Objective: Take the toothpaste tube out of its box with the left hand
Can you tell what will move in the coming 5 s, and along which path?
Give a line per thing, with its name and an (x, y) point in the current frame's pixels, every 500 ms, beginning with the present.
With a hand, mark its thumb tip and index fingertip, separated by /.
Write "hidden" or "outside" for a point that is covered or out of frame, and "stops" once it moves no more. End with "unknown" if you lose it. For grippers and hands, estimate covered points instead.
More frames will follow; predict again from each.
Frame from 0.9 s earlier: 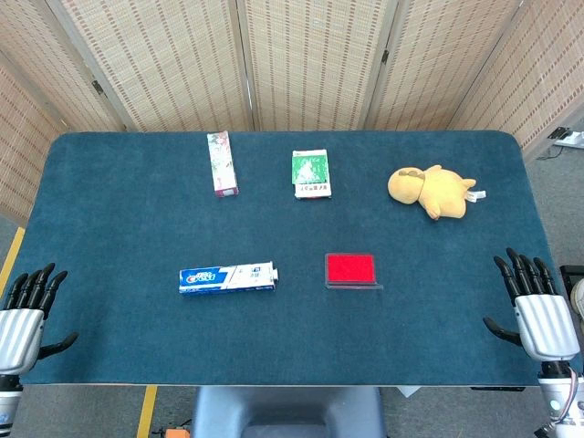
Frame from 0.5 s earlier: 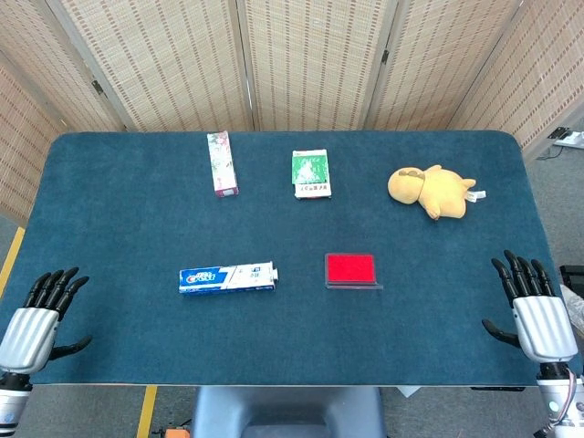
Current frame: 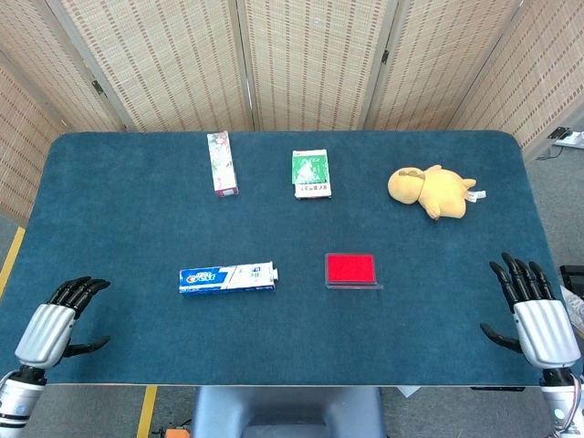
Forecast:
blue and white toothpaste box: (226, 278) (226, 278) (226, 278) (226, 278) (226, 278) (226, 278) (226, 279) (226, 280) (223, 280) (224, 274) (222, 265)
left robot hand: (109, 338)/(109, 283) (131, 322)/(135, 266) (160, 310)/(162, 253) (182, 303)/(183, 250) (196, 301)/(197, 253) (200, 299)/(200, 255) (200, 299)/(199, 264) (200, 299)/(199, 269) (195, 299)/(195, 270) (194, 288)/(196, 259) (191, 276)/(201, 241)
right robot hand: (481, 324)/(490, 262) (485, 324)/(498, 261) (493, 321)/(509, 258) (497, 321)/(514, 257) (500, 320)/(518, 257) (502, 319)/(520, 255) (500, 320)/(518, 256) (501, 320)/(519, 255) (500, 320)/(519, 255) (498, 321)/(516, 257) (497, 323)/(513, 258)

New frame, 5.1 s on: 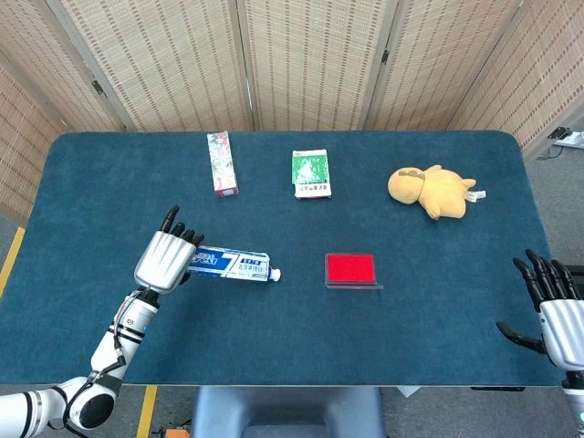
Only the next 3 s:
blue and white toothpaste box: (221, 263) (208, 251) (182, 221) (174, 219) (196, 245) (231, 269) (234, 278)
toothpaste tube with white cap: (242, 268) (244, 262) (249, 250) (248, 244) stops
left robot hand: (191, 274)/(203, 237) (179, 262)/(192, 226) (161, 239)/(173, 206) (154, 237)/(162, 206) (166, 260)/(170, 223) (190, 280)/(193, 239) (167, 282)/(178, 223)
right robot hand: (497, 323)/(513, 258) (495, 323)/(510, 259) (494, 323)/(509, 259) (489, 323)/(503, 259) (486, 324)/(498, 260) (485, 325)/(496, 261) (489, 326)/(502, 262)

